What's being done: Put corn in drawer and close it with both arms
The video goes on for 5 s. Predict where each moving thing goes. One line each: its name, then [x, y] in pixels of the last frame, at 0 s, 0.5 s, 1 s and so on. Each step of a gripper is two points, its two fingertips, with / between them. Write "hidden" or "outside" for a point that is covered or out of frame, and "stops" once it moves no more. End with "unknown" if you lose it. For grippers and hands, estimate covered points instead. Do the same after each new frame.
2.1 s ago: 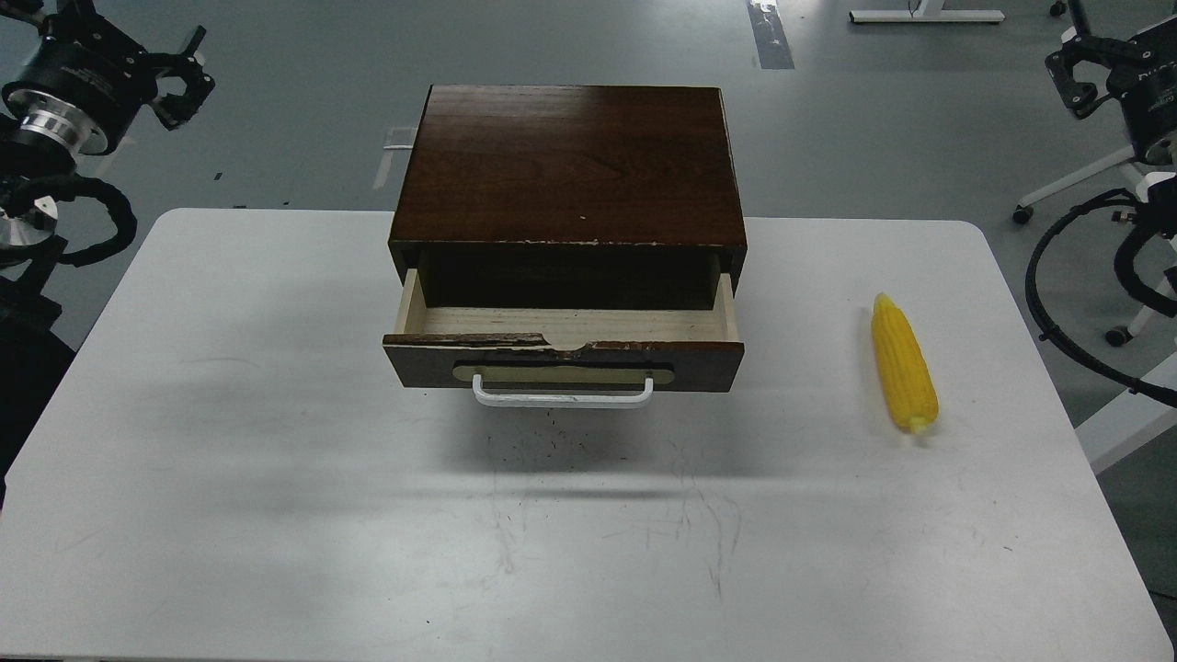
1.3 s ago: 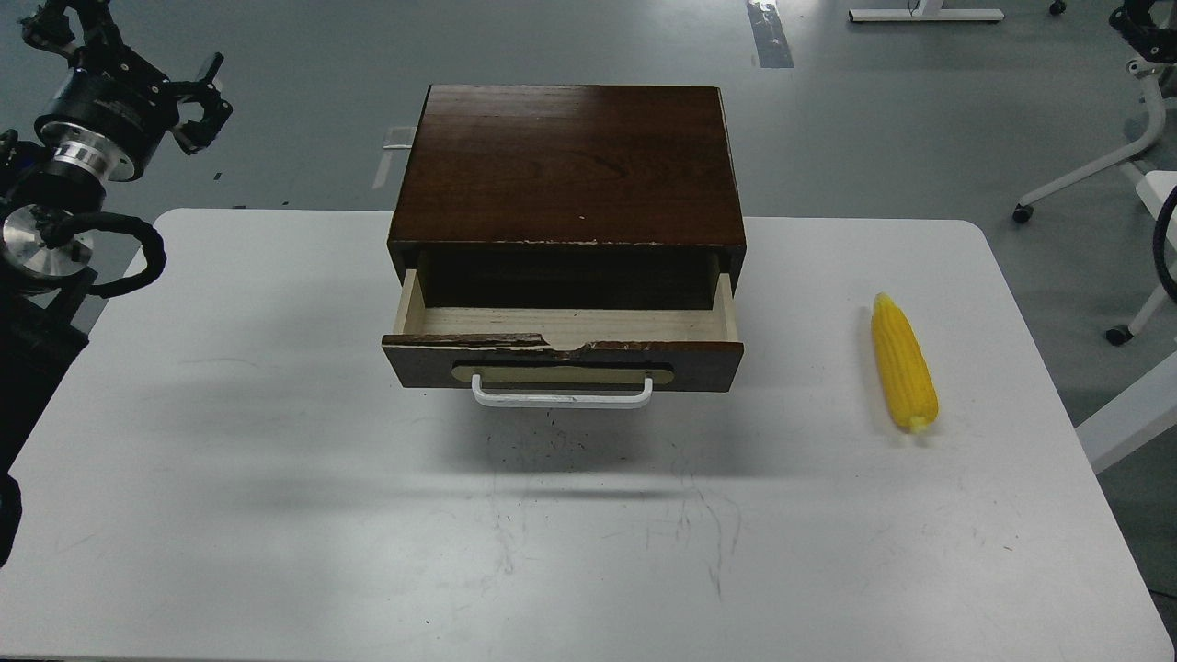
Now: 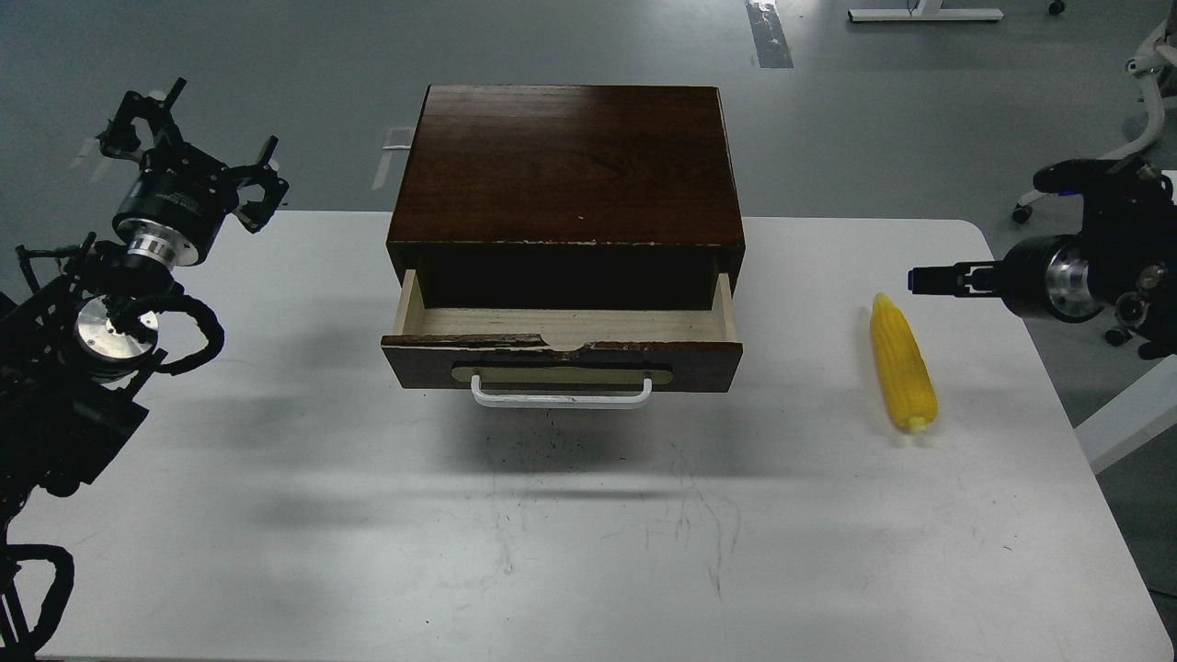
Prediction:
yellow corn cob: [903, 364] [900, 364] [887, 354] [899, 271] [779, 276] [660, 280] [578, 294] [568, 290] [549, 301] [541, 307] [542, 308]
robot's left gripper: [179, 81]/[265, 132] [154, 59]/[245, 112] [143, 56]/[235, 109] [116, 50]/[210, 106] [104, 25]/[202, 87] [66, 15]/[170, 79] [35, 6]/[143, 71] [28, 4]/[137, 70] [23, 1]/[133, 67] outside/[140, 49] outside/[237, 20]
robot's right gripper: [912, 291]/[984, 292] [866, 335]/[924, 335] [870, 354]/[873, 354] [890, 196]/[893, 196] [673, 105]/[674, 103] [614, 259]/[614, 256] [581, 319]/[580, 282] [576, 316]/[576, 267] [571, 313]/[571, 258] [553, 160]/[585, 80] outside

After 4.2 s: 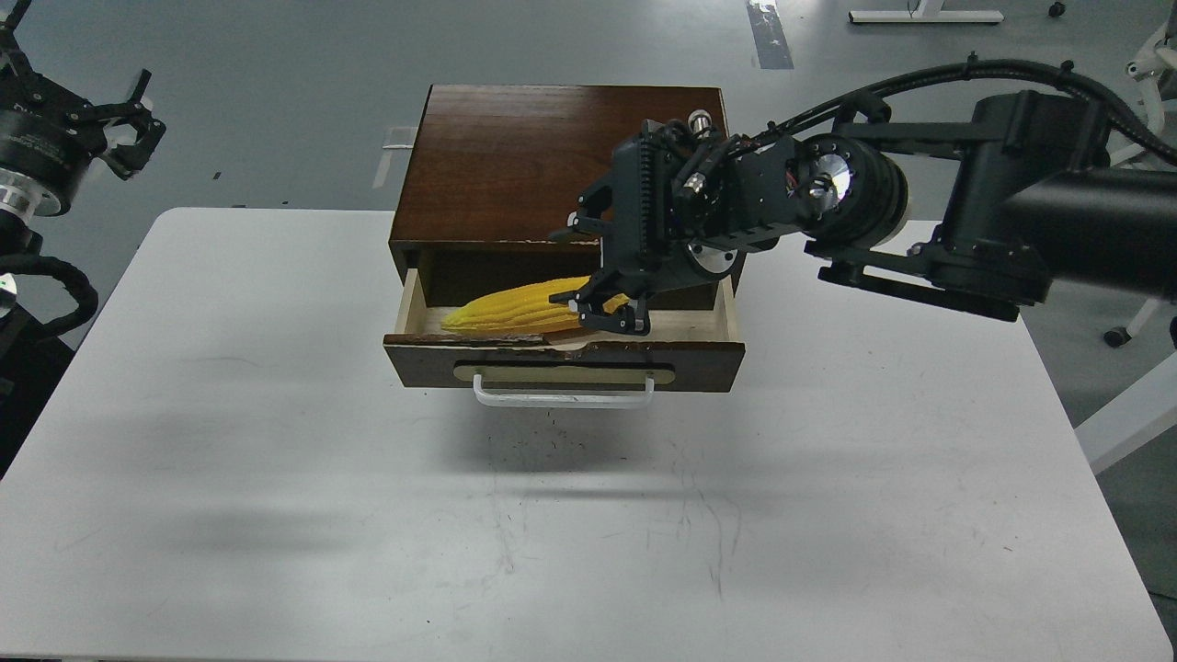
wooden drawer with white handle: [565, 331] [565, 331] [565, 331] [565, 331] [565, 331] [565, 331] [565, 331] [565, 331] [563, 325] [563, 310] [564, 291]
robot's left gripper: outside/[132, 62] outside/[205, 54] outside outside [604, 205]/[604, 205] [560, 352]/[560, 352] [534, 433]/[534, 433] [517, 422]/[517, 422] [512, 412]/[512, 412] [505, 388]/[505, 388] [497, 359]/[497, 359]
robot's right gripper: [566, 286]/[570, 219] [619, 10]/outside outside outside/[1018, 36] [1136, 11]/[1032, 74] [1163, 32]/[1058, 91] outside/[1076, 92] outside/[1085, 88] outside/[1099, 89] stops

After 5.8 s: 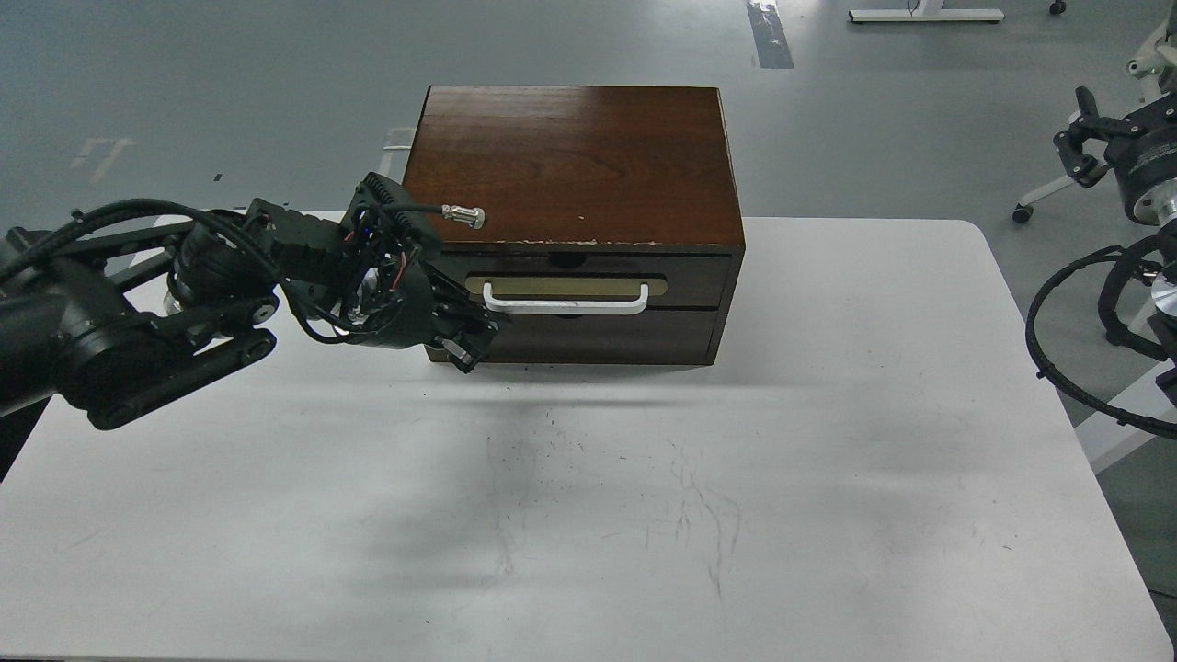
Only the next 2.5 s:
robot's left gripper: [497, 330]/[497, 330] [536, 344]/[536, 344] [528, 219]/[528, 219] outside outside/[213, 49] [99, 48]/[191, 108]
robot's right gripper: outside/[1097, 91] outside/[1097, 90] outside/[1115, 88] outside/[1105, 72] outside/[1081, 73] [1075, 54]/[977, 104]

